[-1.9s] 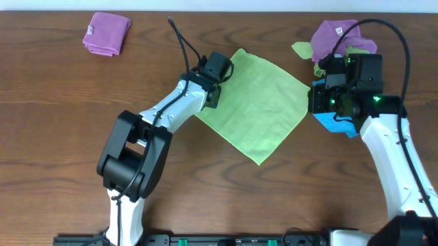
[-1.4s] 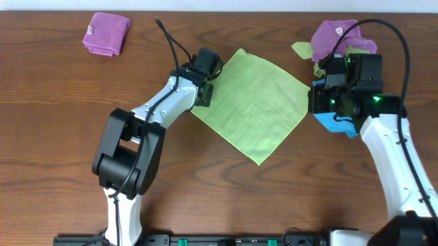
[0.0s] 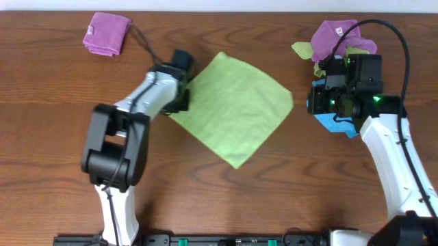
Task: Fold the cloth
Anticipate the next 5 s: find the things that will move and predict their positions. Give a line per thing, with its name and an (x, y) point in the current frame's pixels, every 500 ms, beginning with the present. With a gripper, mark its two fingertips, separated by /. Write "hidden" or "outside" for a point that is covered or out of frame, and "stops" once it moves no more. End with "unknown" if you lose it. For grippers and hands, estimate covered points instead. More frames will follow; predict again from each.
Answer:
green cloth: (232, 109) (211, 113) (207, 113) (214, 109) (222, 104) stops
robot's left gripper: (169, 108)/(170, 109) (147, 121)/(148, 121) (148, 121)/(148, 121) (148, 121)/(149, 121) (172, 134)/(172, 134) (178, 136)/(178, 136) (184, 141)/(185, 141) (171, 135)/(172, 135) (151, 125)/(164, 118) (160, 138)/(173, 130) (170, 137)/(182, 130)
robot's right gripper: (309, 95)/(309, 95) (270, 102)/(270, 102) (260, 101)/(260, 101) (262, 101)/(262, 101) (268, 74)/(268, 74) (276, 66)/(276, 66) (288, 73)/(288, 73) (276, 147)/(276, 147) (266, 140)/(274, 140) (279, 142)/(290, 145) (275, 143)/(284, 146)

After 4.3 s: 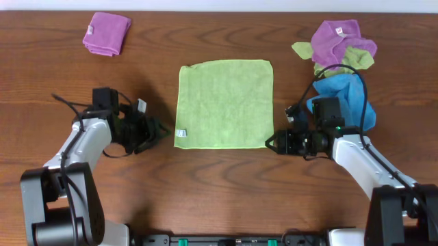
green cloth: (225, 105) (225, 105) (225, 105) (226, 103) (227, 95) (229, 87) (230, 79) (231, 66) (231, 69) stops
robot's left gripper: (158, 141)/(170, 133) (173, 135)/(184, 129) (174, 139)/(185, 132) (177, 140)/(188, 132) (182, 139)/(183, 139) (184, 102)/(184, 101) (182, 80)/(183, 80) (184, 49)/(185, 49) (183, 71)/(183, 71) (175, 62)/(185, 56) (188, 36)/(189, 36)
robot's right gripper: (268, 144)/(278, 145) (278, 146)/(288, 149) (274, 140)/(283, 142) (262, 136)/(271, 138) (262, 145)/(262, 145) (270, 111)/(270, 111) (269, 86)/(269, 86) (269, 55)/(269, 55) (265, 73)/(265, 73) (260, 63)/(277, 67) (264, 48)/(264, 48)

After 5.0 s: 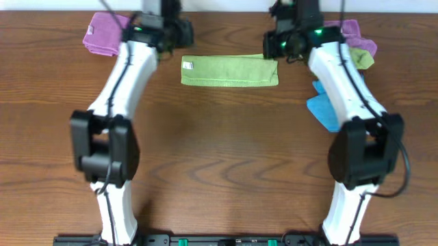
green cloth: (230, 71) (230, 71) (230, 71) (230, 71) (229, 72) (229, 71) (229, 71) (226, 71) (224, 69) (221, 68) (218, 69)
robot's left gripper: (188, 36)/(189, 36) (188, 58)/(188, 58) (187, 71)/(188, 71) (186, 78)/(186, 78) (185, 79)/(186, 79) (185, 79)/(186, 79) (185, 77)/(185, 77) (187, 78)/(188, 78) (200, 80)/(201, 80) (198, 66)/(199, 66) (143, 42)/(144, 42)
robot's right gripper: (264, 48)/(264, 48) (269, 59)/(269, 59) (267, 75)/(267, 75) (267, 76)/(267, 76) (279, 57)/(298, 58) (270, 68)/(283, 74) (259, 65)/(268, 68) (258, 59)/(258, 59) (231, 62)/(231, 62) (234, 57)/(234, 57) (215, 61)/(215, 61)

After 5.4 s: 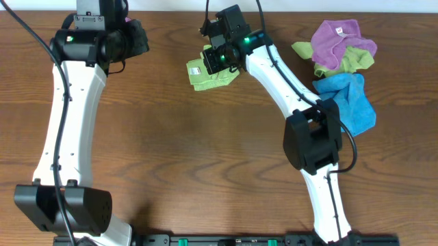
robot's left gripper: (139, 40)/(139, 40) (139, 41)/(140, 41) (139, 40)/(140, 40) (133, 43)/(139, 41) (152, 64)/(156, 63) (151, 65)/(157, 63) (153, 59)/(163, 57) (173, 79)/(188, 71) (194, 87)/(210, 75) (200, 85)/(214, 74) (194, 79)/(210, 68)
robot's right gripper: (206, 63)/(206, 63) (203, 68)/(203, 68) (190, 70)/(208, 63) (205, 67)/(220, 62) (221, 49)/(221, 49) (222, 74)/(222, 74) (212, 52)/(237, 43) (300, 42)/(339, 30) (321, 58)/(362, 48) (358, 135)/(417, 126) (345, 148)/(395, 147)

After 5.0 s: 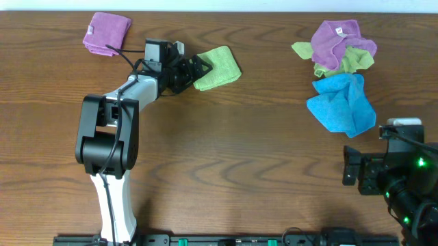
green cloth: (215, 68) (216, 60) (211, 39) (134, 17) (101, 9) (100, 10) (103, 21) (110, 17) (115, 11) (109, 16) (108, 20)
robot's left gripper: (194, 79)/(210, 68) (210, 68)/(211, 67) (200, 30)/(200, 30) outside (84, 0)/outside outside (91, 28)/(91, 28) (83, 1)/(83, 0) (100, 10)/(100, 10) (89, 8)/(88, 7) (98, 27)/(98, 25)
robot's right gripper: (345, 148)/(395, 147) (344, 148)/(394, 148) (345, 142)/(395, 142) (346, 136)/(396, 138) (343, 128)/(392, 131) (336, 128)/(381, 130) (336, 121)/(381, 123) (335, 119)/(381, 120) (331, 117)/(375, 117) (331, 116)/(375, 116) (332, 111)/(376, 111)

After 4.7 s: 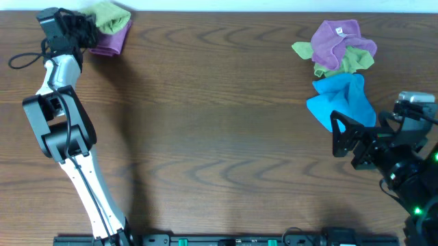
green cloth: (107, 18) (109, 21) (106, 23) (103, 24) stops
robot's left gripper: (94, 19)/(94, 19) (99, 32)/(96, 20) (90, 50)/(81, 23) (92, 71)/(92, 43) (25, 26)/(55, 8) (77, 25)/(121, 32) (92, 19)/(133, 28) (91, 37)/(132, 43) (79, 75)/(128, 83) (94, 138)/(136, 141) (99, 148)/(137, 147)
robot's right gripper: (332, 113)/(376, 113) (332, 110)/(376, 110) (329, 108)/(372, 107) (326, 104)/(368, 102) (333, 113)/(379, 113) (383, 181)/outside stops

